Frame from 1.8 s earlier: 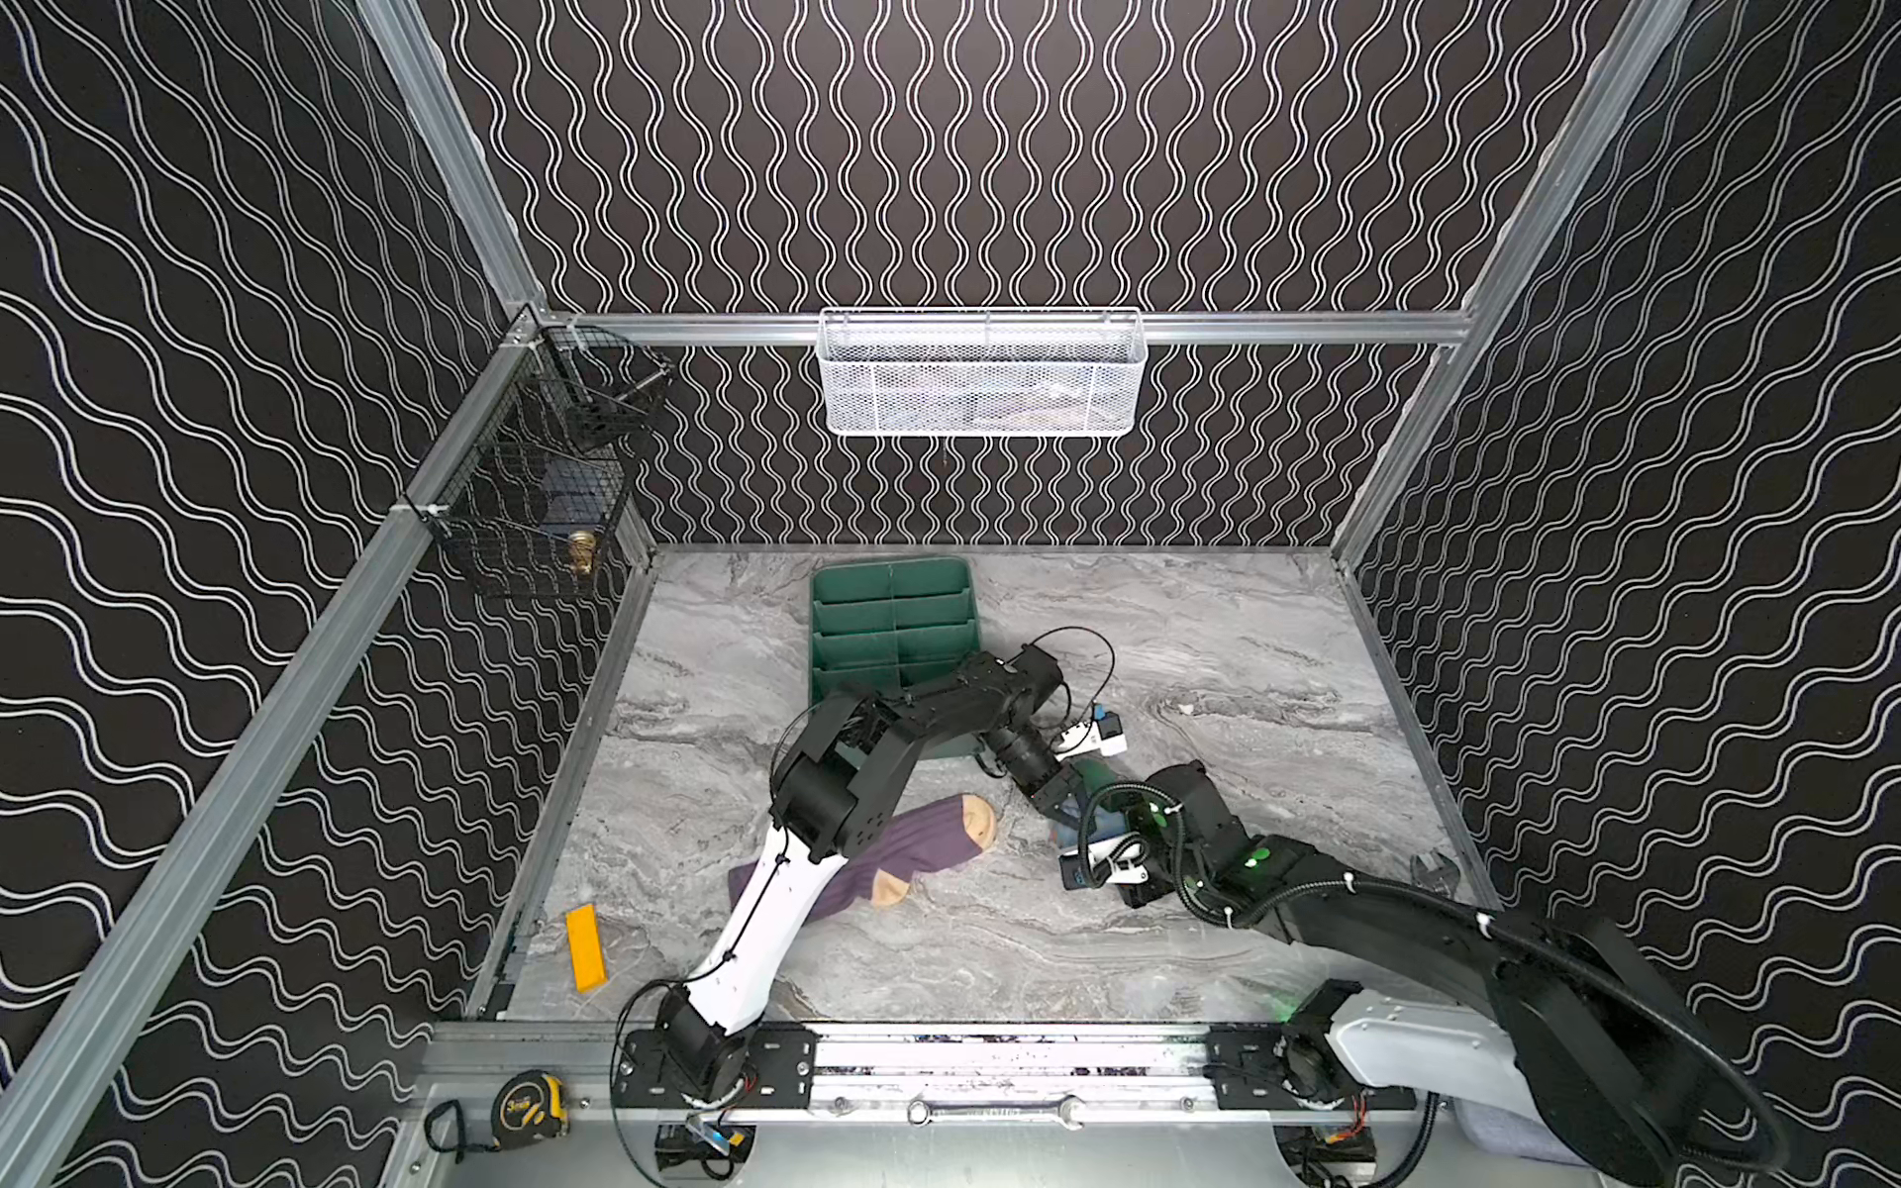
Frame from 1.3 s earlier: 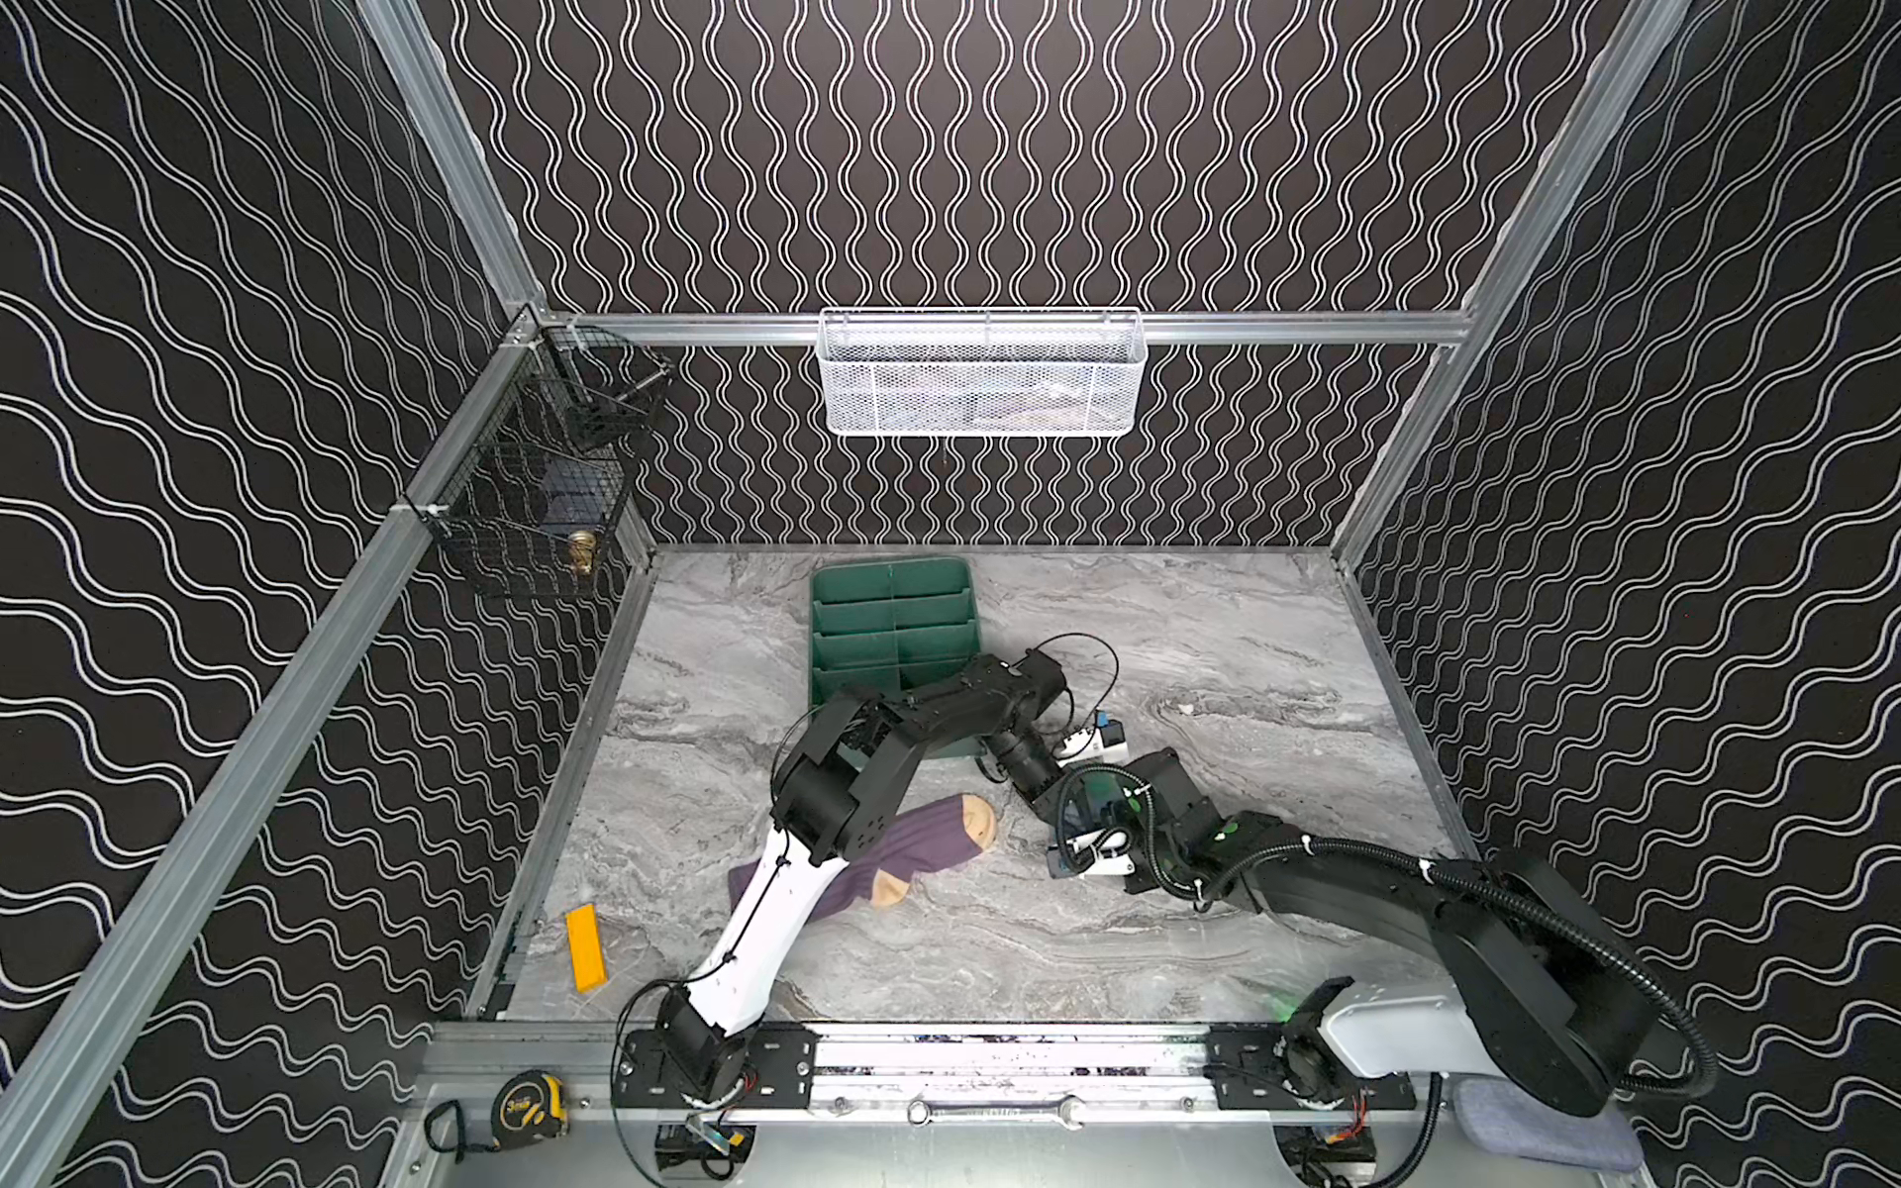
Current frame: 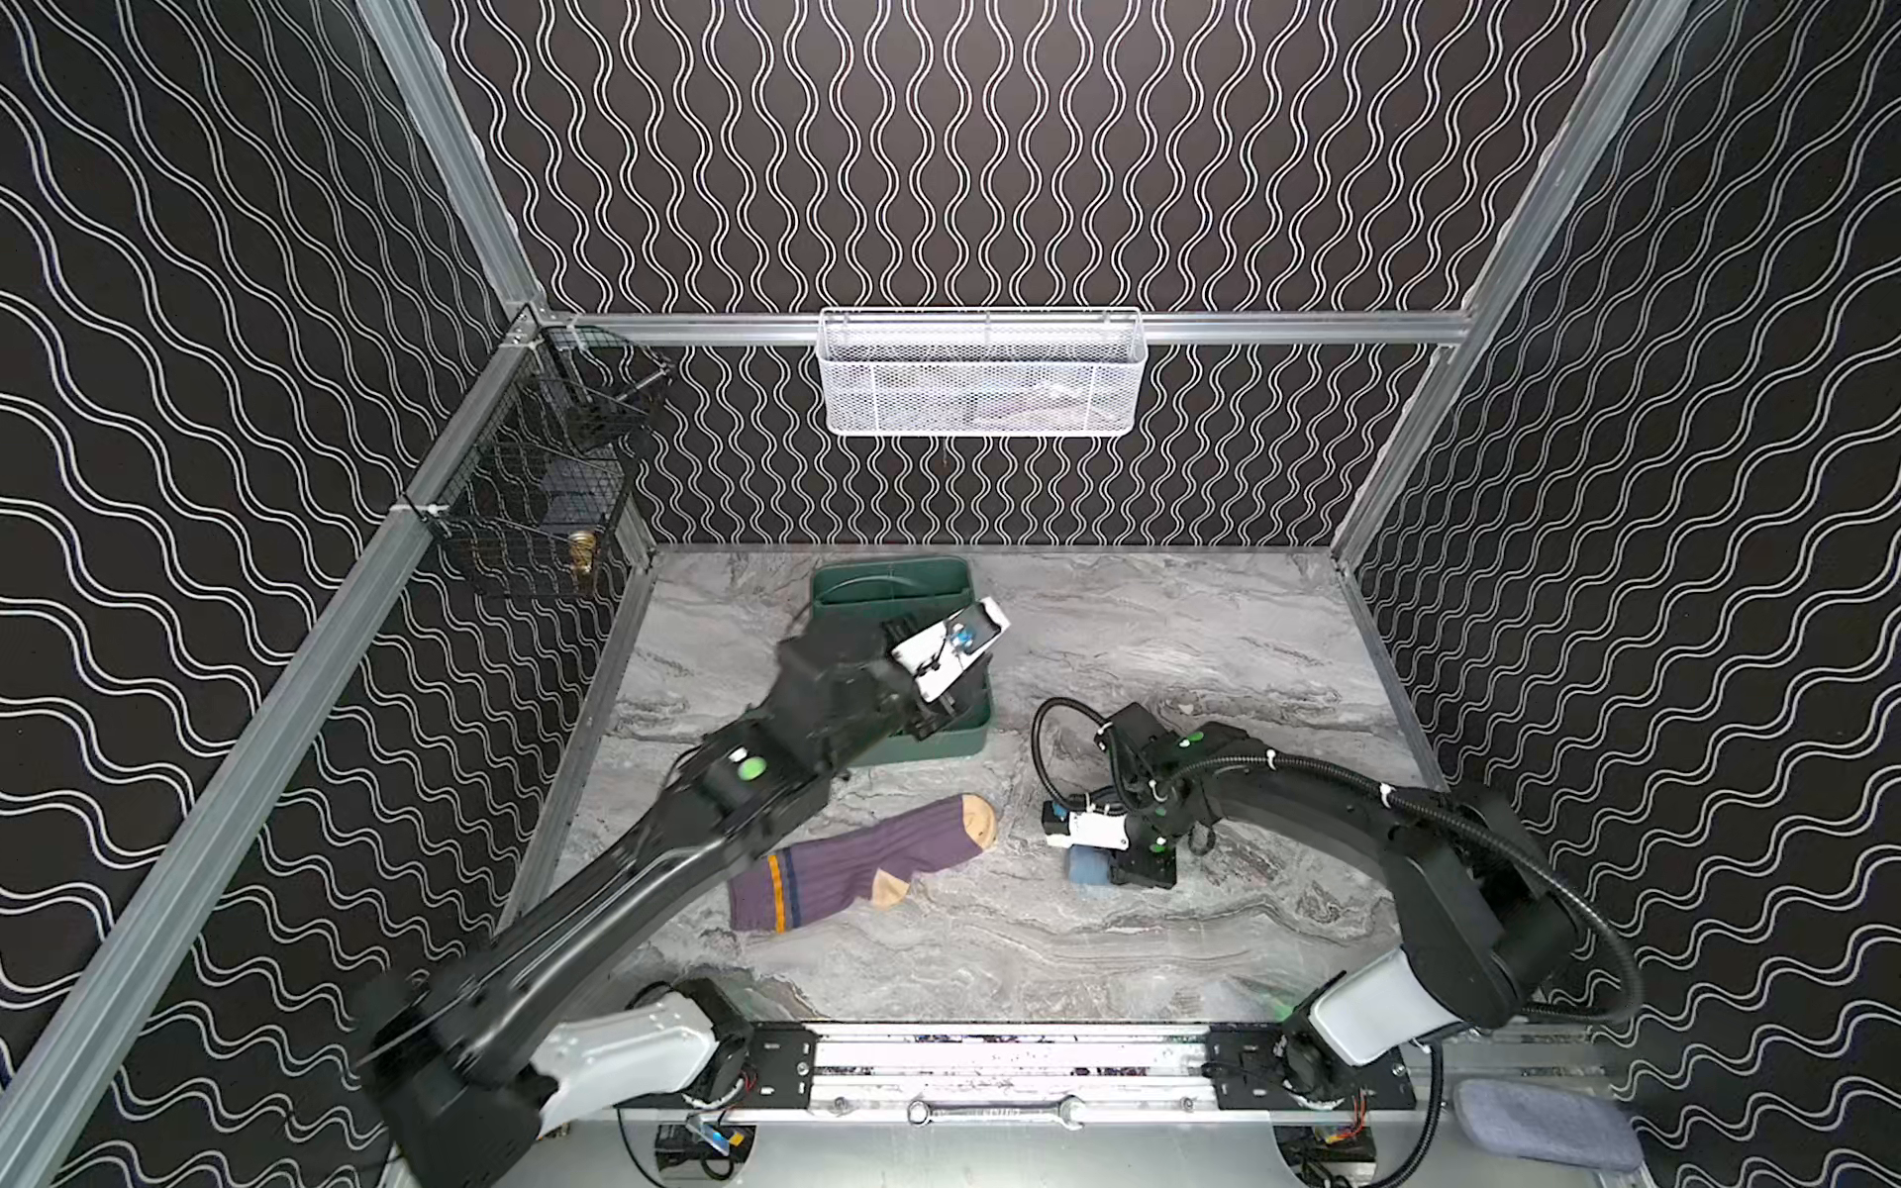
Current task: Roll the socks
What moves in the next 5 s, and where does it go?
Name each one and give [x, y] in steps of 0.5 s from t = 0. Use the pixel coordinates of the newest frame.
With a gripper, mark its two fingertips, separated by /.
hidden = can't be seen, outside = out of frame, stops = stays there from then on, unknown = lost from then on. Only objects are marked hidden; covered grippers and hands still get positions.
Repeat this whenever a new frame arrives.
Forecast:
blue and green sock: [1105, 855] [1120, 843] [1123, 841] [1126, 841] [1126, 838] [1126, 838] hidden [1096, 829] [1082, 826] [1061, 826] [1051, 828]
robot's left gripper: [955, 615]/[986, 657] [1031, 802]/[1028, 854] [1089, 849]/[1080, 894] [1100, 831]/[1094, 874] [1104, 843]/[1103, 844] [1095, 841]/[1095, 850] [1083, 850]/[1084, 861] [1066, 844]/[1069, 853] [1032, 831]/[1035, 841] [1031, 852]/[1036, 860] [1032, 853]/[1037, 860]
robot's right gripper: [1115, 875]/[1115, 866] [1118, 863]/[1119, 856] [1118, 863]/[1118, 856] [1115, 863]/[1116, 856] [1115, 858]/[1117, 851] [1112, 846]/[1122, 804] [1164, 725]/[1216, 673] [1187, 725]/[1242, 665] [1140, 891]/[1133, 824] [1089, 885]/[1081, 822] [1065, 860]/[1058, 807]

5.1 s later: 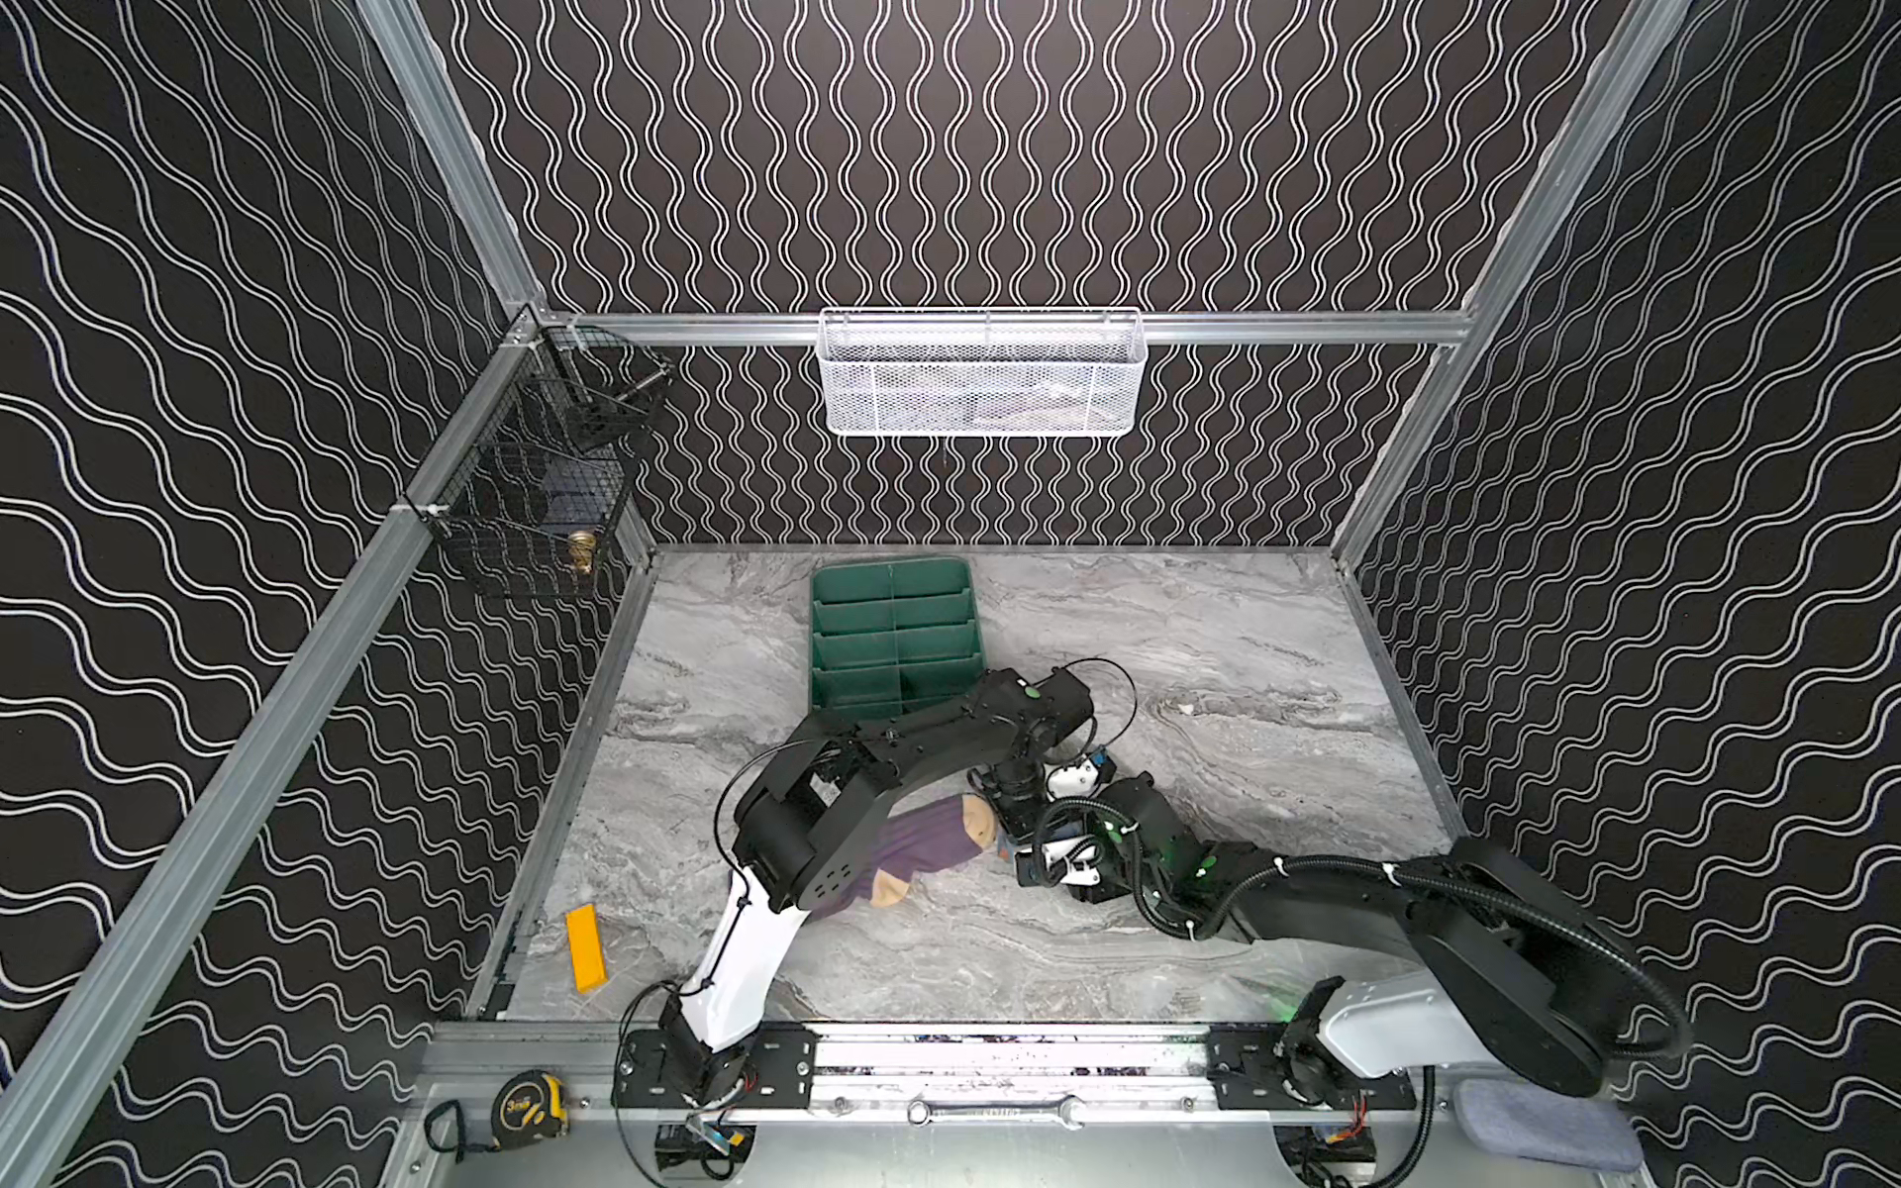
blue and green sock: [1049, 829] [1046, 832] [1046, 836] [1050, 839] [1058, 832] [1056, 826] [1054, 823] [1054, 823] hidden [1112, 791] [1117, 788]
robot's left gripper: [1032, 854]/[1036, 861] [1034, 846]/[1039, 854] [1017, 780]/[1034, 815] [947, 725]/[965, 769] [1021, 834]/[1012, 882] [1052, 814]/[1044, 854] [1051, 814]/[1050, 822] [1053, 828]/[1052, 838] [1058, 829]/[1057, 840] [1099, 808]/[1102, 817] [1097, 804]/[1100, 813]
robot's right gripper: [1061, 853]/[1056, 808] [1058, 841]/[1056, 834] [1070, 866]/[1069, 856] [1059, 865]/[1060, 855] [1070, 850]/[1070, 842] [1072, 851]/[1072, 844] [1073, 843]/[1073, 836] [1078, 842]/[1081, 811] [1137, 711]/[1176, 663] [1138, 744]/[1184, 681] [1136, 853]/[1129, 786]

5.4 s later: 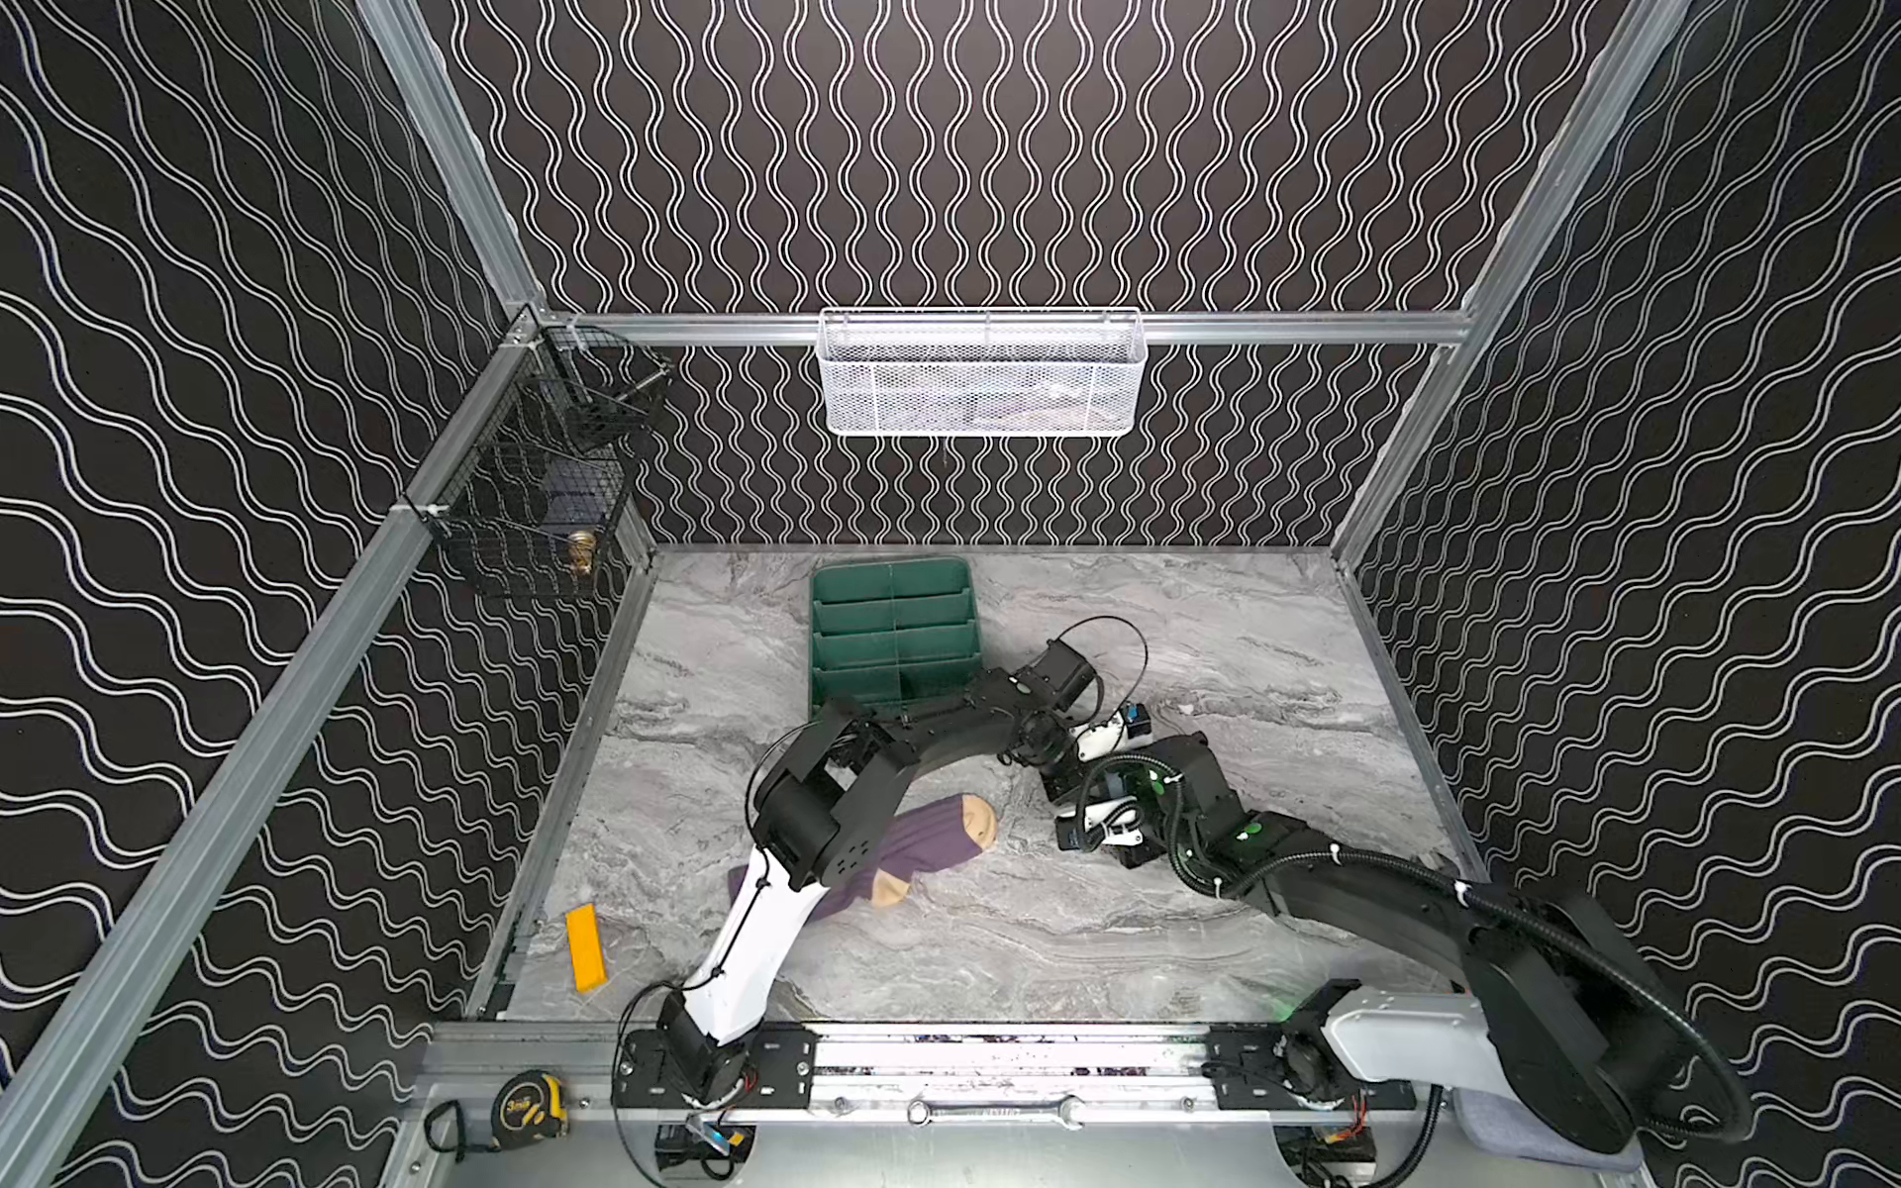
blue and green sock: [1114, 790] [1114, 787] [1040, 808] [1028, 819] [1028, 829] [1029, 833] [1030, 838] [1032, 840] [1034, 838] [1066, 855] [1081, 852]
robot's left gripper: [1094, 803]/[1098, 812] [1091, 797]/[1094, 805] [1024, 809]/[1029, 818] [1011, 821]/[1016, 830] [1018, 838]/[1024, 846] [1021, 845]/[1027, 851] [1022, 843]/[1028, 850] [1024, 843]/[1030, 850] [1031, 837]/[1038, 843] [1063, 729]/[1083, 765] [956, 676]/[980, 731]
robot's right gripper: [1114, 816]/[1102, 755] [1138, 808]/[1130, 750] [1125, 821]/[1120, 760] [1077, 857]/[1069, 793] [1065, 840]/[1062, 783] [1069, 840]/[1068, 784] [1063, 859]/[1061, 799] [1047, 860]/[1043, 811] [1052, 835]/[1052, 829] [1094, 865]/[1094, 852] [1098, 865]/[1099, 853]

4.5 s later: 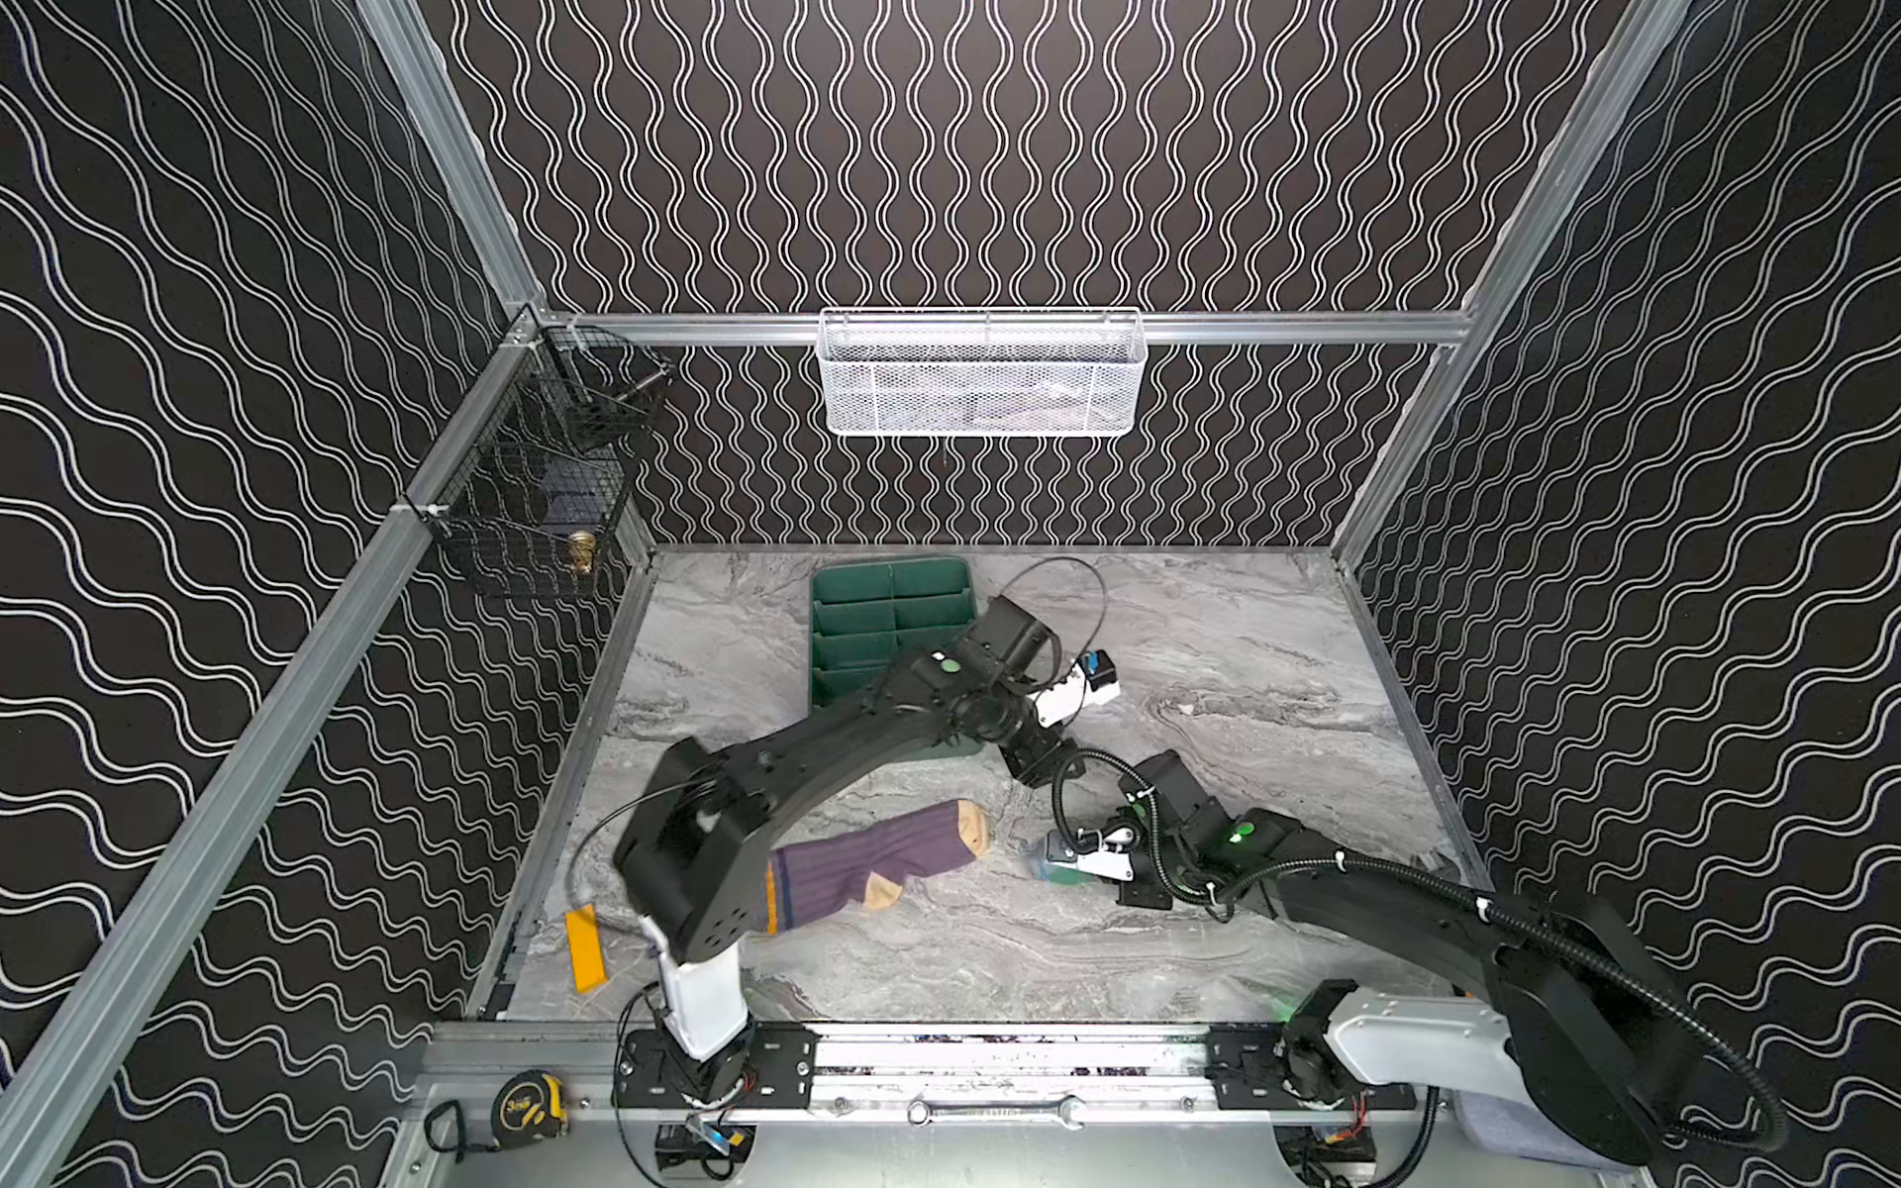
blue and green sock: [1066, 855] [1081, 852] [1076, 803] [1070, 748] [1025, 662] [936, 650] [927, 665] [955, 689] [1040, 715] [1069, 728] [1081, 722]
green divided tray: [897, 659] [897, 659] [897, 659] [897, 659] [897, 659] [897, 659] [894, 659] [917, 663] [1001, 694] [1034, 704] [1046, 689]
robot's left gripper: [1063, 729]/[1083, 765] [957, 676]/[980, 731] [1043, 802]/[1037, 854] [1061, 776]/[1062, 819] [816, 652]/[889, 686] [743, 692]/[818, 695] [749, 700]/[823, 702] [754, 701]/[829, 704] [763, 712]/[838, 717] [781, 714]/[856, 724] [784, 702]/[859, 712]
robot's right gripper: [1094, 865]/[1094, 852] [1098, 865]/[1099, 853] [1089, 846]/[1091, 837] [1084, 826]/[1086, 817] [1029, 672]/[1031, 660] [957, 652]/[957, 641] [946, 662]/[945, 652] [977, 688]/[976, 677] [1084, 725]/[1082, 715] [1087, 743]/[1083, 721] [1083, 692]/[1080, 636]

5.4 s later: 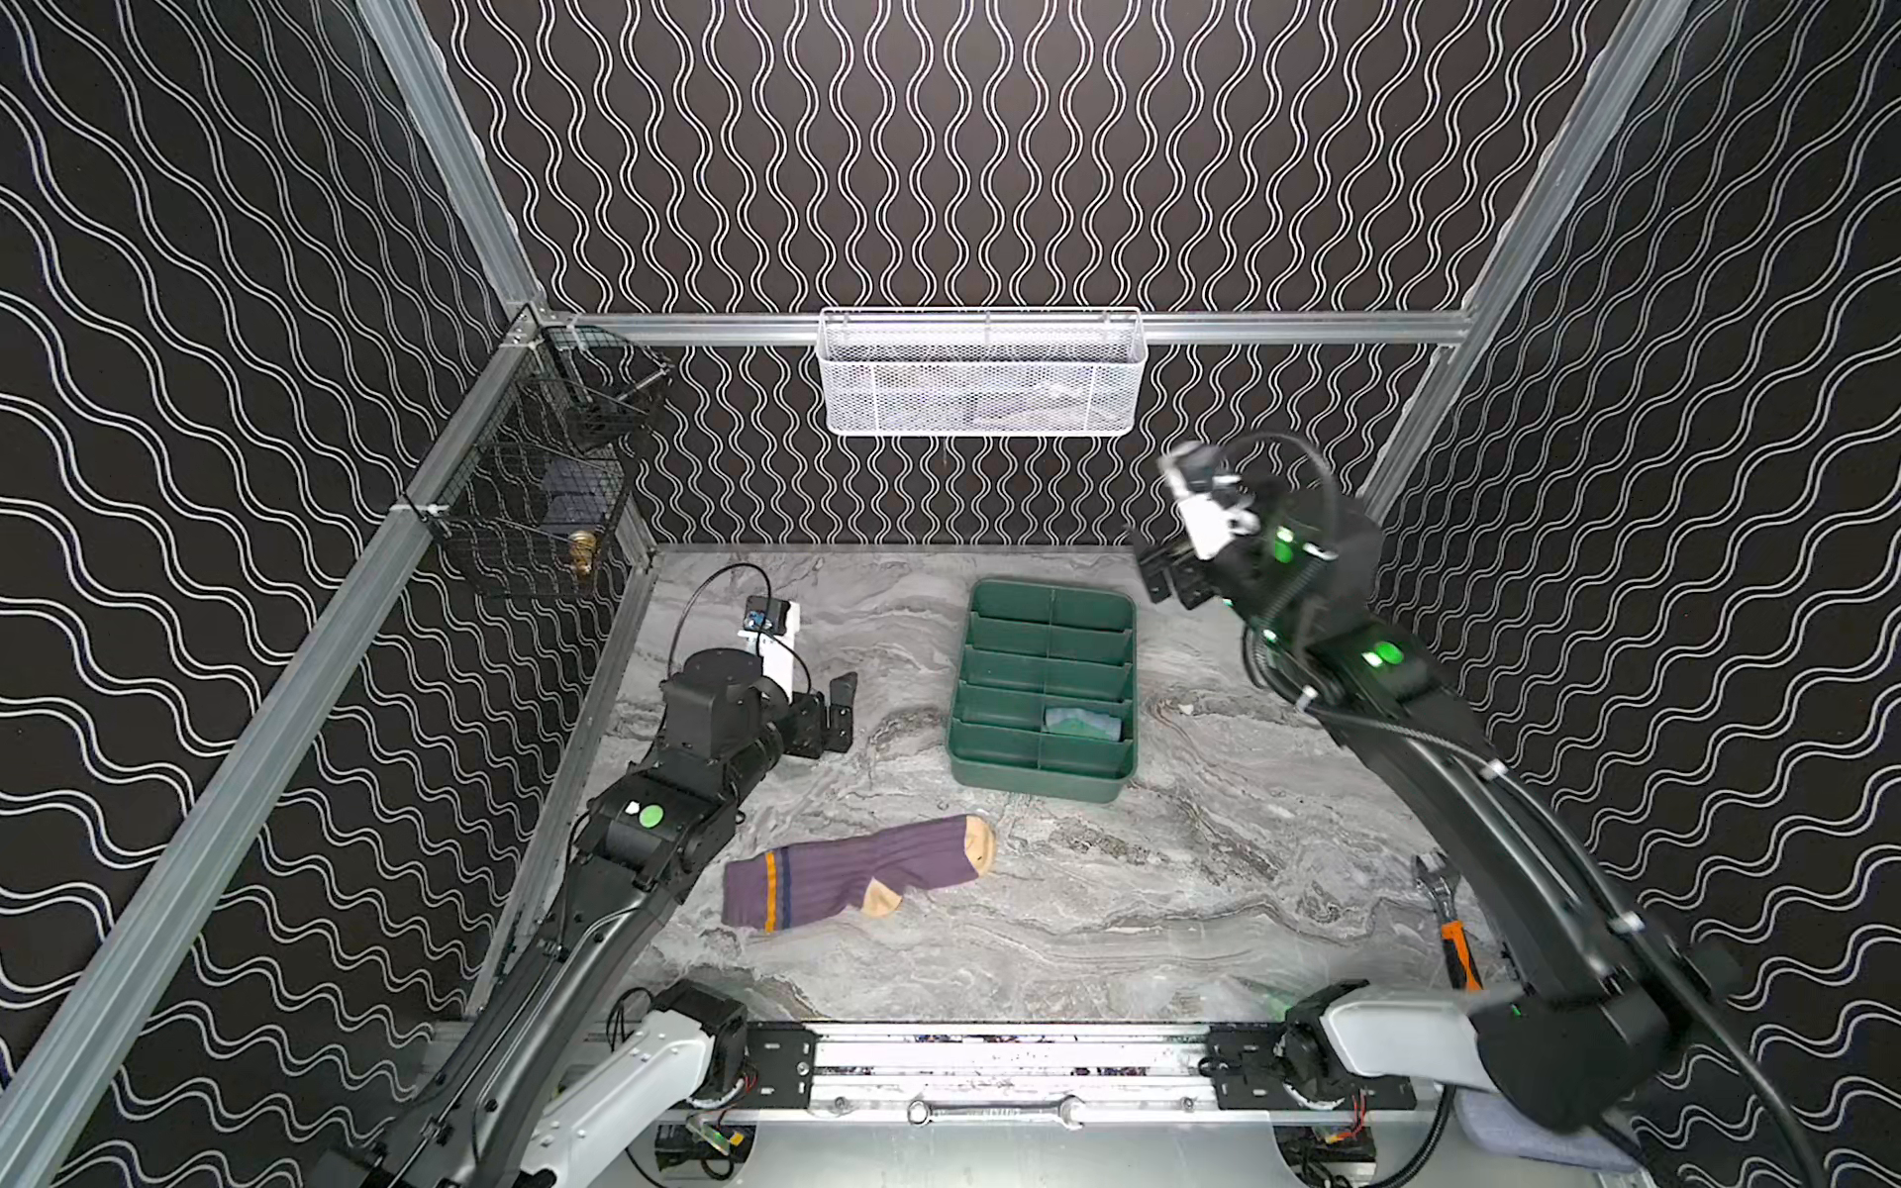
blue and green sock: [1081, 722] [1081, 722] [1081, 722] [1081, 722] [1108, 731] hidden hidden [1209, 751] [1209, 751] hidden hidden
purple sock: [858, 873] [858, 873] [858, 873] [858, 873] [858, 873] [858, 873] [858, 873] [858, 873] [858, 873] [902, 814] [930, 731]
green divided tray: [1046, 689] [1046, 689] [1046, 689] [1046, 689] [1083, 700] [1159, 716] [1165, 716] [1170, 716] [1170, 716] stops
robot's left gripper: [770, 664]/[853, 676] [846, 664]/[905, 662] [942, 674]/[988, 673] [938, 673]/[975, 674] [998, 682]/[1001, 682] [1080, 698]/[1083, 698] [1080, 614]/[1146, 618] [813, 625]/[908, 652] [794, 691]/[883, 723] [817, 687]/[902, 724] [806, 678]/[890, 717]
robot's right gripper: [1136, 530]/[1219, 480] [1142, 672]/[1203, 678] [1146, 731]/[1216, 747] [1133, 764]/[1199, 773] [1123, 764]/[1187, 770] [1154, 728]/[1225, 739] [1143, 732]/[1212, 736] [964, 849]/[1032, 824] [980, 840]/[1010, 832] [1004, 760]/[1005, 760] [1025, 682]/[1067, 657]

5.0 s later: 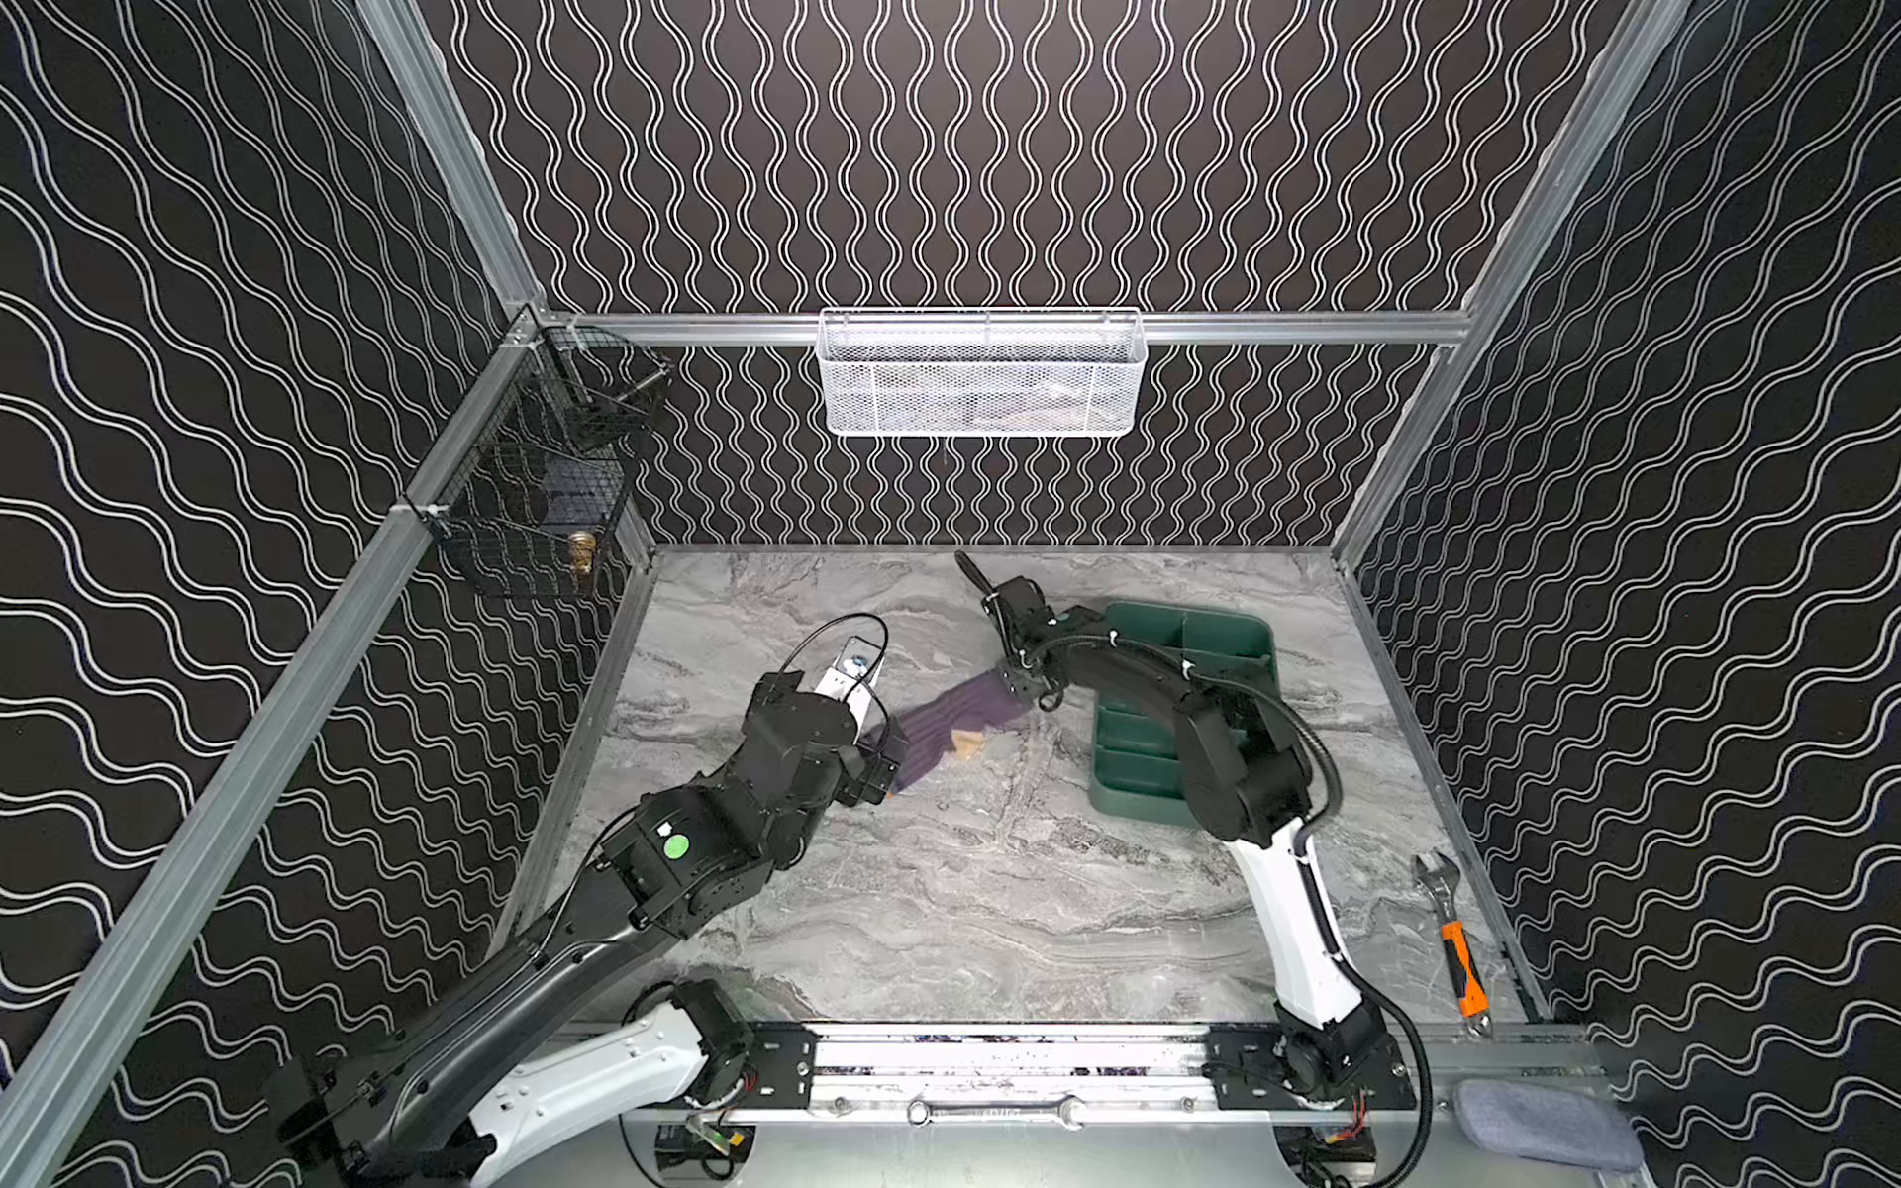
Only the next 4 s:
purple sock: [930, 731] [924, 751] [924, 751] [939, 762] [975, 788] [994, 807] [1000, 813] [1001, 814] [967, 778]
robot's left gripper: [806, 678]/[890, 717] [723, 650]/[826, 664] [659, 660]/[771, 668] [689, 667]/[795, 682] [760, 656]/[855, 694] [836, 680]/[907, 749] [803, 648]/[887, 706] [814, 657]/[895, 712] [833, 660]/[910, 715]
robot's right gripper: [1025, 682]/[1066, 657] [923, 713]/[969, 673] [797, 759]/[835, 723] [803, 796]/[820, 776] [916, 910]/[922, 893] [973, 904]/[979, 882] [964, 769]/[1015, 730] [957, 818]/[1008, 797] [935, 833]/[977, 798]

